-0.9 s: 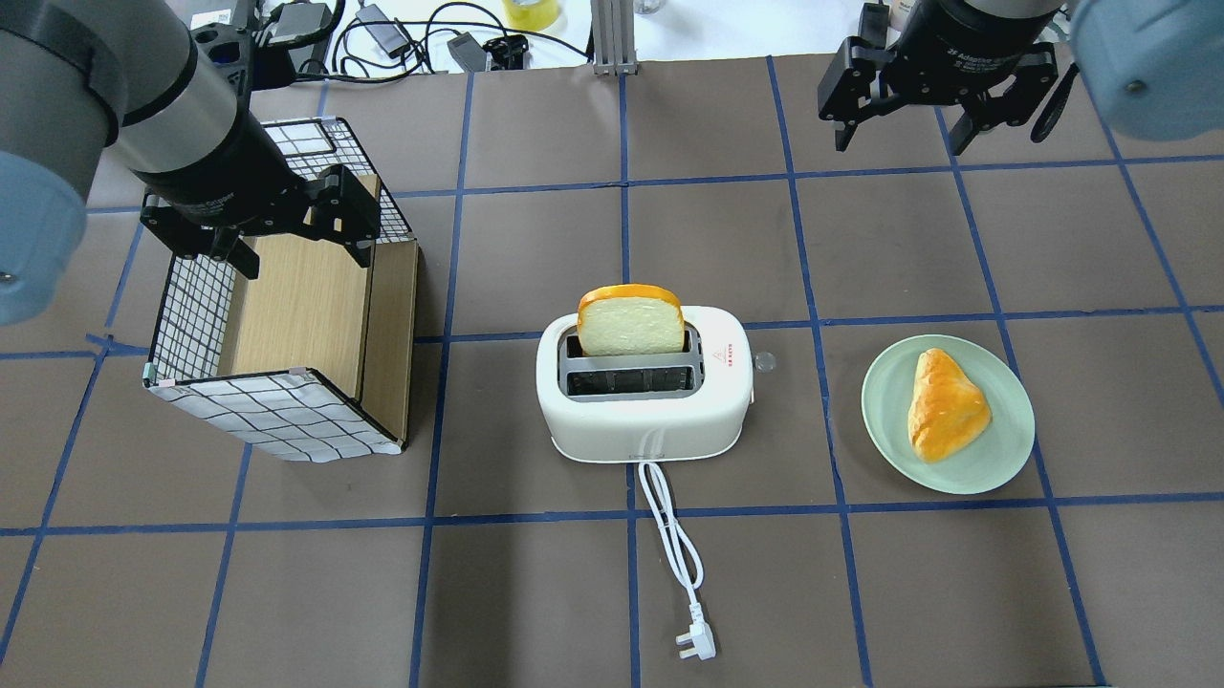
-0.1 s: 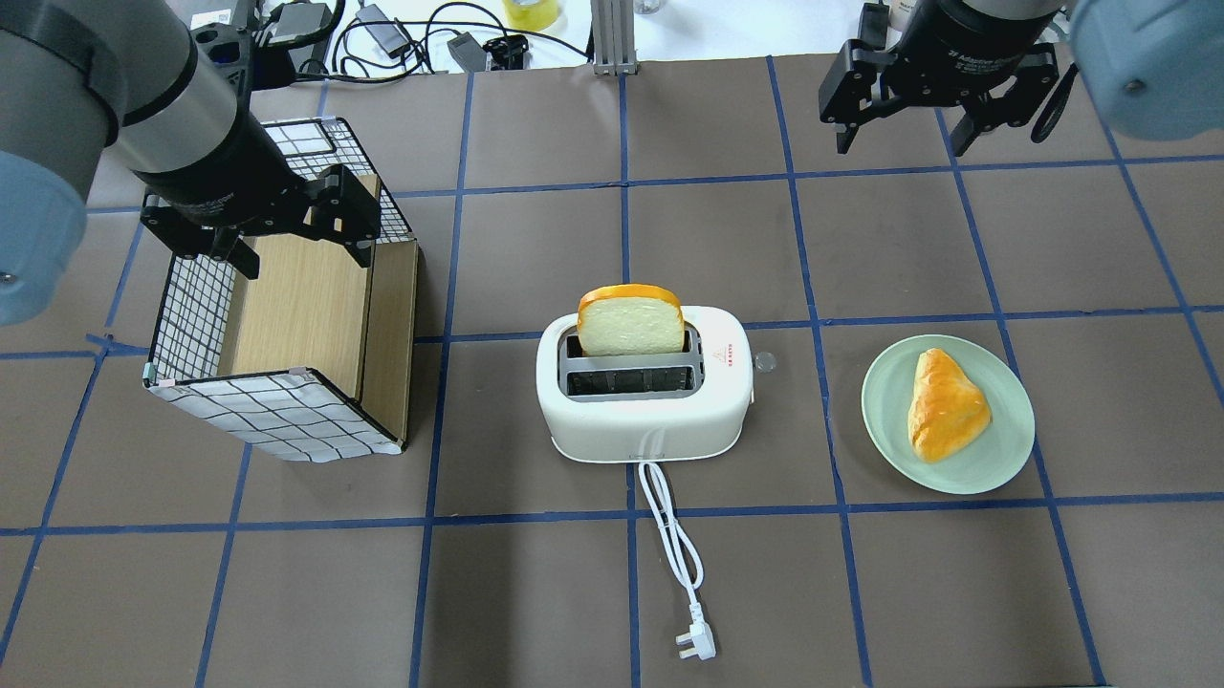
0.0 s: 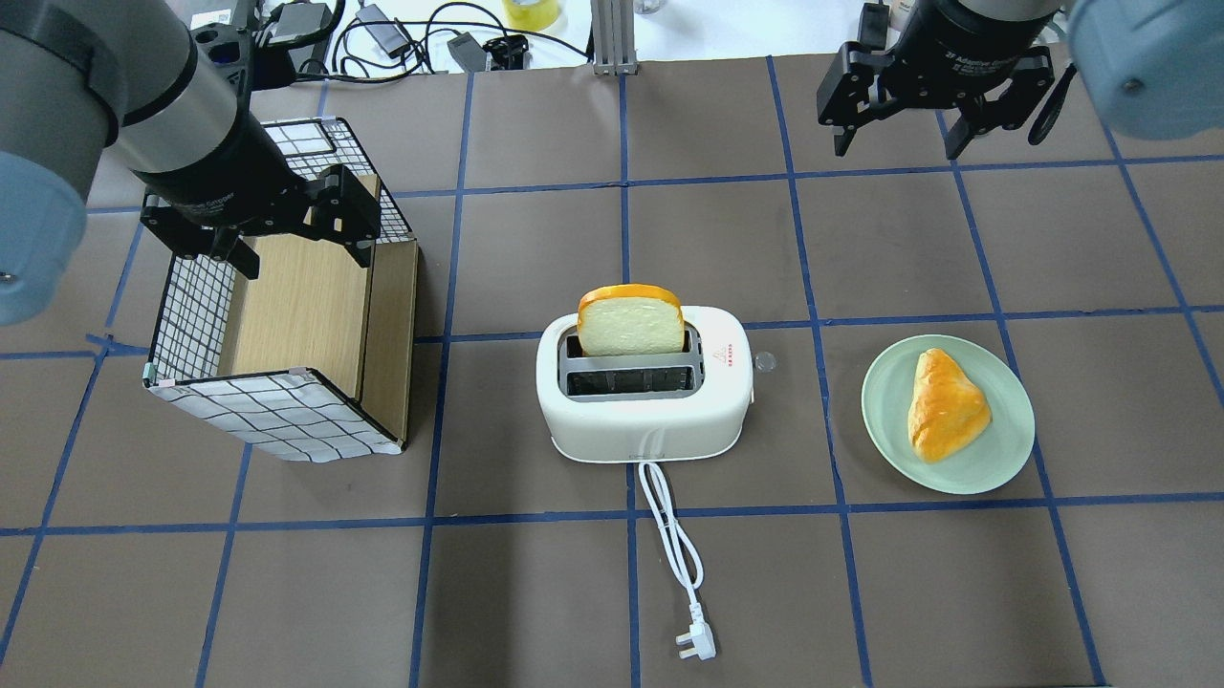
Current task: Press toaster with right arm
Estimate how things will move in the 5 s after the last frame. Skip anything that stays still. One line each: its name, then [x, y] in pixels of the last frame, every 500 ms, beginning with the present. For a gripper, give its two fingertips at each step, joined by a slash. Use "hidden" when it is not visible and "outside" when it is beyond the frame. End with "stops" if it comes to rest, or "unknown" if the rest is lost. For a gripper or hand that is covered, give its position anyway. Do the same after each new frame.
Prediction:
robot's right gripper: [841, 151]/[944, 155] [825, 218]/[851, 224] [807, 287]/[807, 287] [775, 339]/[775, 339] [768, 353]/[768, 353] [765, 363]/[766, 363] [764, 369]/[765, 369] [762, 377]/[763, 377] [778, 355]/[778, 355] [847, 288]/[847, 288] [905, 214]/[905, 214]

